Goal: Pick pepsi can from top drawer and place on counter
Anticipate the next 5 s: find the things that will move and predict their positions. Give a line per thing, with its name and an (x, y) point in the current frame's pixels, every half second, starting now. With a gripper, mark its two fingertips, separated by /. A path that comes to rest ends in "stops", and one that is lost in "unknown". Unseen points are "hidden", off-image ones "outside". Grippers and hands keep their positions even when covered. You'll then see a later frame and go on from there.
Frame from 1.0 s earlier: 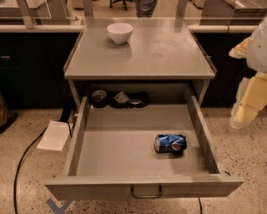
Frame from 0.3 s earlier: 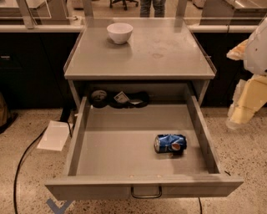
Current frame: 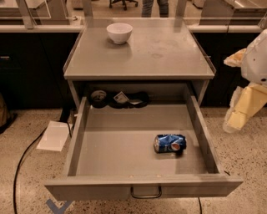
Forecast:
robot gripper: (224, 62)/(228, 130) (217, 81)/(220, 141) (208, 101)/(210, 153) (201, 101)/(204, 153) (188, 104)/(191, 154) (175, 109)/(179, 156) (169, 116)/(174, 161) (165, 121)/(171, 165) (167, 125)/(171, 167) (165, 132)/(169, 160) (165, 136)/(166, 155)

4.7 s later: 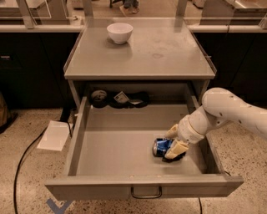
blue pepsi can: (169, 148) (169, 148) (167, 138) (165, 120) (166, 91) (166, 68) (165, 62) (161, 55) (151, 41) (147, 45) (148, 54)
robot gripper: (165, 136)/(167, 157) (164, 136)/(166, 154) (162, 127)/(164, 144) (160, 108)/(162, 126) (161, 78)/(163, 97) (163, 53)/(164, 74) (162, 47)/(163, 68) (157, 40)/(158, 61) (148, 27)/(149, 47) (144, 33)/(145, 50) (146, 43)/(145, 58)

